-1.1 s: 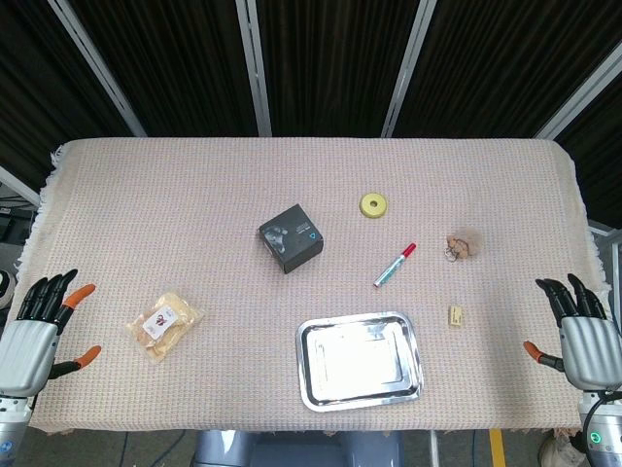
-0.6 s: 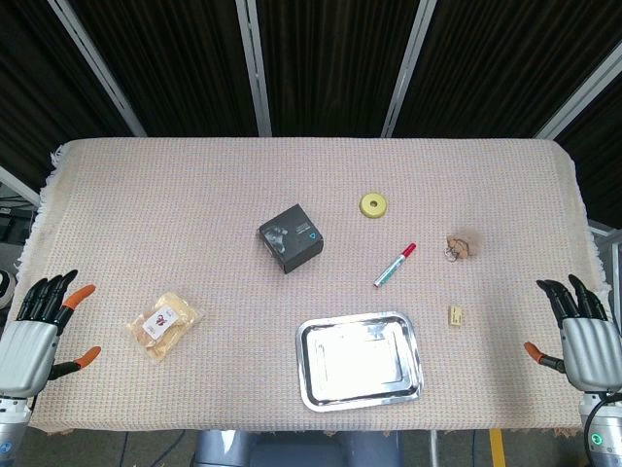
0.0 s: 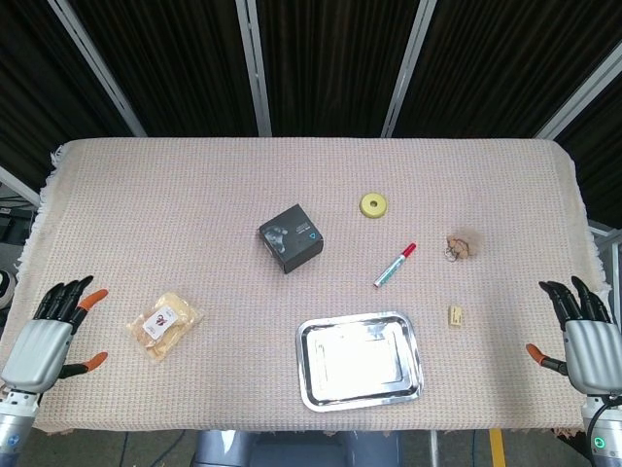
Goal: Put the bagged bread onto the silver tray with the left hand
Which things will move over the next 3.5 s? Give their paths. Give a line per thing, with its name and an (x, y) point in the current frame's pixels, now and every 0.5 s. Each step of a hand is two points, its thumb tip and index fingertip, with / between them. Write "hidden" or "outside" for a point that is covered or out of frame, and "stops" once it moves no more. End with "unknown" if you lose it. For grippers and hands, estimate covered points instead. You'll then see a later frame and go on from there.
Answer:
bagged bread: (165, 325) (165, 325) (171, 321) (189, 309) (245, 301) (320, 315) (355, 350) (358, 368)
left robot hand: (106, 354)/(106, 292) (125, 360)/(138, 297) (150, 346)/(165, 294) (177, 326)/(189, 288) (230, 320)/(246, 284) (298, 331)/(321, 297) (338, 351)/(365, 298) (280, 319)/(298, 256)
right robot hand: (528, 345)/(540, 283) (530, 347)/(543, 284) (533, 349)/(547, 286) (536, 349)/(550, 287) stops

